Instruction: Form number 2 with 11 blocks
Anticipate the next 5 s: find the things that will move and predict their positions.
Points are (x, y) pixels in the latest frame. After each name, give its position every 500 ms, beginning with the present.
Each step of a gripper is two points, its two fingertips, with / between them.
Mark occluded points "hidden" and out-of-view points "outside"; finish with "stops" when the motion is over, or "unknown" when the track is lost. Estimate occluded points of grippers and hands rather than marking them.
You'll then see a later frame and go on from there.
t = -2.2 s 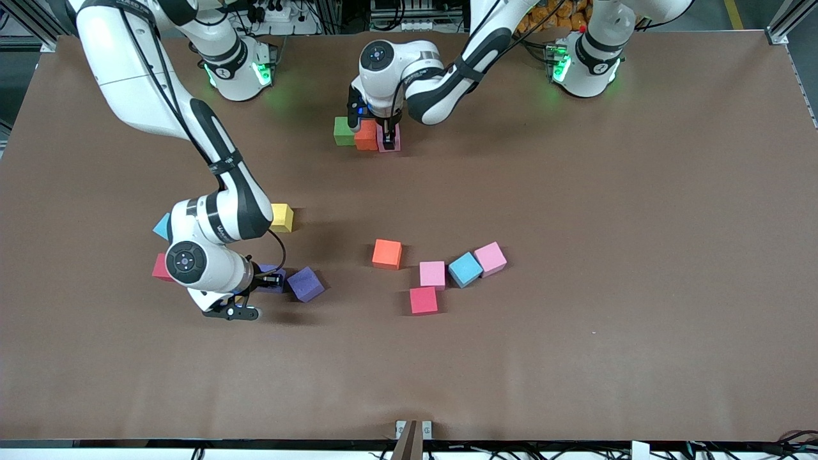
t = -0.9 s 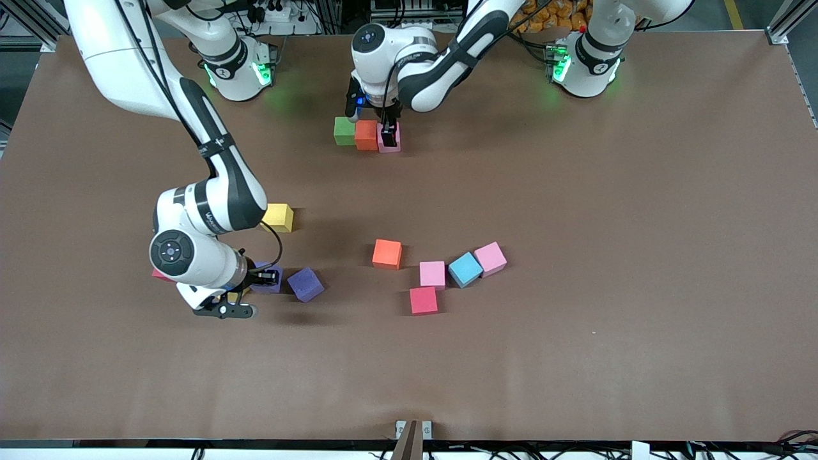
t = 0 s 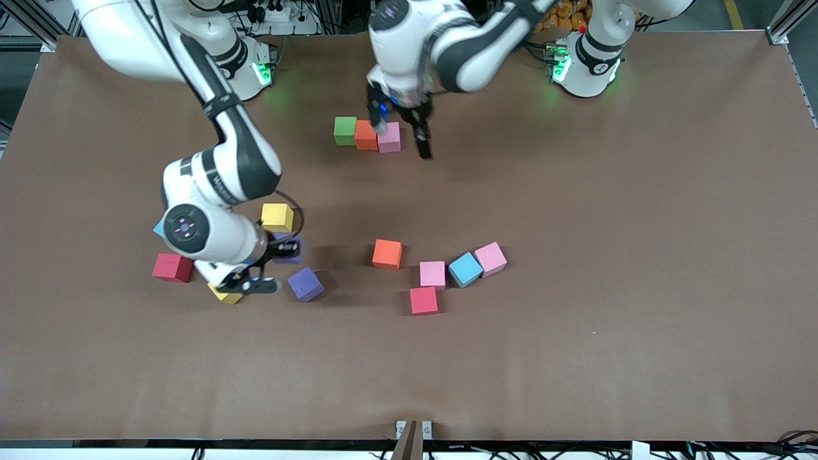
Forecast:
purple block: (288, 248) hidden (392, 176) (391, 174) (390, 171) hidden hidden hidden hidden hidden (389, 152)
robot's left gripper: (422, 129)/(427, 158) (496, 189)/(514, 221) (533, 222)/(552, 256) (519, 249)/(538, 281) (491, 248)/(509, 278) (481, 249)/(499, 279) (479, 250)/(497, 280) (489, 246)/(507, 276) (490, 237)/(507, 267) (487, 237)/(503, 268) (487, 242)/(501, 272)
robot's right gripper: (273, 253)/(293, 252) (347, 209)/(367, 206) (378, 179)/(396, 177) (378, 174)/(395, 173) (377, 168)/(395, 168) (377, 166)/(395, 166) (380, 163)/(397, 162) (381, 159)/(398, 158) (381, 157)/(398, 156) (381, 156)/(398, 154) (371, 153)/(401, 151)

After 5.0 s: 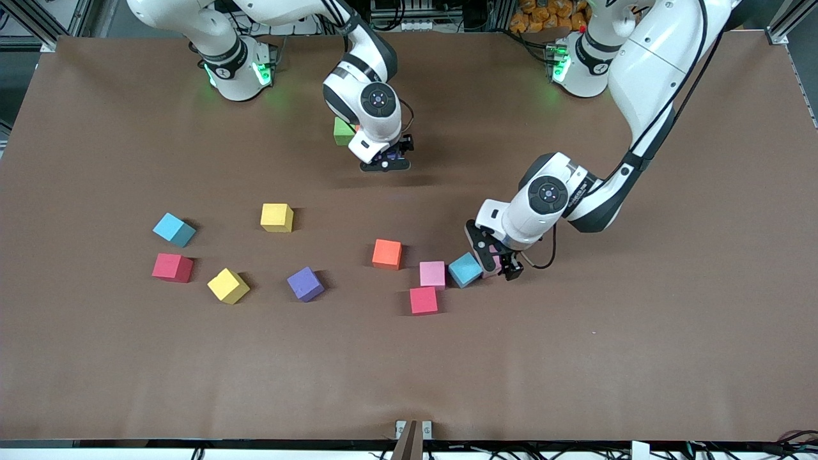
pink block: (489, 261) (488, 261) (487, 260) (478, 249) (454, 229) (424, 200) (411, 188) (404, 184) (395, 180) stops
robot's left gripper: (486, 242)/(501, 272) (489, 249)/(498, 268) (490, 249)/(499, 267) (486, 234)/(496, 252) (451, 220)/(469, 232) (410, 192)/(431, 190) (397, 181)/(416, 175) (391, 184)/(410, 180) (385, 175)/(403, 172) stops
robot's right gripper: (371, 153)/(401, 151) (372, 158)/(403, 156) (353, 197)/(388, 196) (316, 260)/(351, 251) (297, 296)/(329, 277) (298, 296)/(329, 277) (295, 299)/(326, 280) (293, 301)/(325, 283) (294, 303)/(325, 285) (290, 296)/(321, 277) (277, 279)/(312, 282)

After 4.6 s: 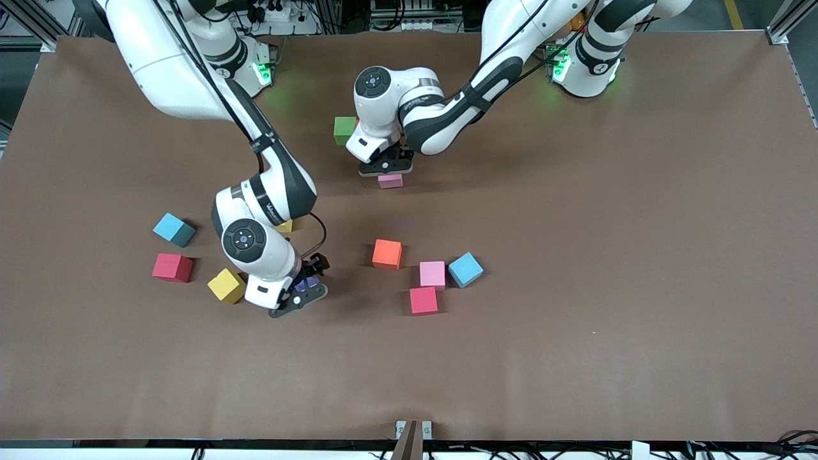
purple block: (305, 284) (302, 282) (303, 281) (303, 281) (303, 281) (303, 281) (305, 281) (311, 267) (316, 227) (325, 198) (341, 186)
robot's left gripper: (379, 169)/(397, 168) (380, 175)/(398, 173) (378, 171)/(396, 170) (377, 170)/(396, 169) (377, 169)/(395, 168) (375, 168)/(400, 167) (372, 169)/(401, 168) (372, 173)/(405, 170) (415, 202)/(454, 197) (493, 235)/(535, 238) (556, 255)/(599, 269)
robot's right gripper: (288, 290)/(320, 274) (270, 282)/(305, 287) (274, 283)/(304, 298) (284, 278)/(313, 293) (283, 280)/(311, 294) (282, 280)/(310, 296) (288, 285)/(306, 294) (299, 275)/(316, 287) (299, 225)/(313, 239) (311, 190)/(320, 207) (336, 179)/(340, 196)

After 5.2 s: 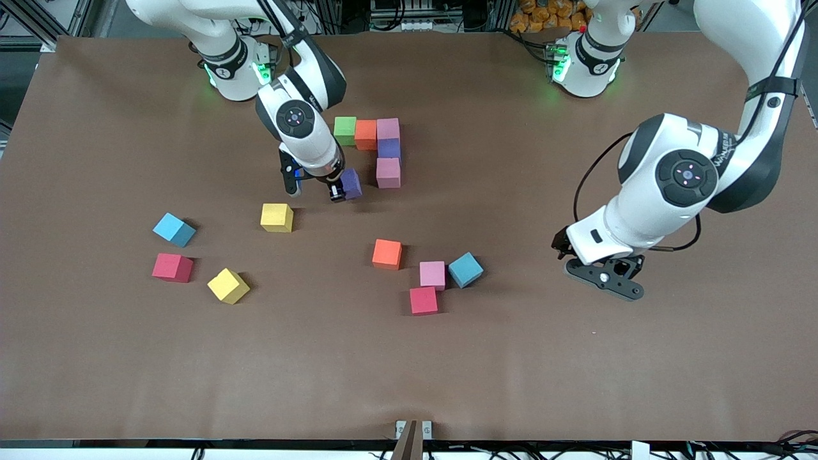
purple block: (348, 184) (350, 187) (356, 184) (361, 180) (363, 177) stops
robot's left gripper: (562, 257)/(604, 275) (562, 260)/(604, 278) (550, 258)/(590, 278) stops
robot's right gripper: (338, 178)/(341, 195) (343, 181)/(345, 198) (350, 177)/(352, 194) (353, 173)/(355, 190) (355, 170)/(357, 187) (355, 169)/(357, 186) (357, 167)/(359, 184) (357, 166)/(359, 183) (357, 166)/(358, 183) (357, 166)/(358, 183) (351, 159)/(352, 188)

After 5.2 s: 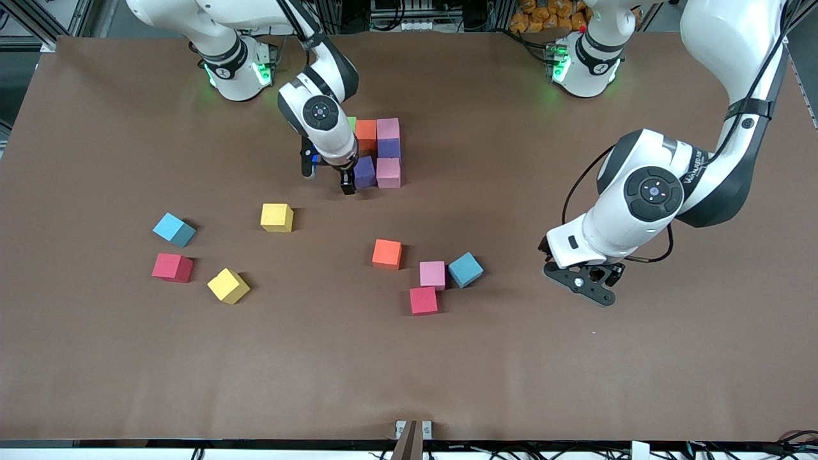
robot's left gripper: (549, 260)/(589, 279) (549, 260)/(589, 279) (549, 260)/(589, 279) (548, 261)/(587, 281) (536, 272)/(574, 292) (474, 273)/(506, 297) (465, 266)/(490, 296) (459, 265)/(479, 295) (453, 261)/(472, 290) (454, 265)/(471, 290) (456, 272)/(466, 291)
robot's right gripper: (351, 159)/(352, 188) (351, 161)/(352, 190) (353, 166)/(353, 196) (350, 165)/(351, 195) (333, 169)/(341, 199) (285, 201)/(307, 224) (274, 208)/(307, 212) (257, 218)/(291, 214) (256, 223)/(290, 220) stops

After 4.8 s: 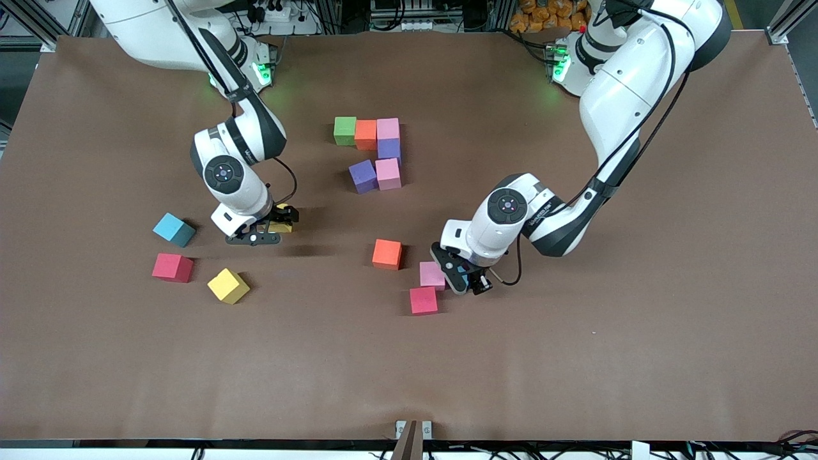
yellow block: (279, 217) (282, 218) (309, 209) (325, 197) (323, 191) (331, 184) (336, 181) (340, 179) stops
light blue block: (463, 273) (442, 270) (409, 244) (408, 236) (419, 243) (415, 240) (414, 239) (416, 241) stops
robot's left gripper: (457, 271)/(468, 288) (434, 263)/(443, 282) (401, 233)/(406, 253) (403, 227)/(408, 247) (412, 235)/(418, 256) stops
robot's right gripper: (256, 223)/(289, 222) (268, 220)/(289, 222) (299, 204)/(314, 218) (317, 189)/(325, 206) (319, 183)/(322, 202) (327, 175)/(330, 194) (332, 173)/(334, 192) (334, 173)/(336, 191) (340, 169)/(341, 187) (340, 164)/(342, 188) (340, 161)/(342, 190)

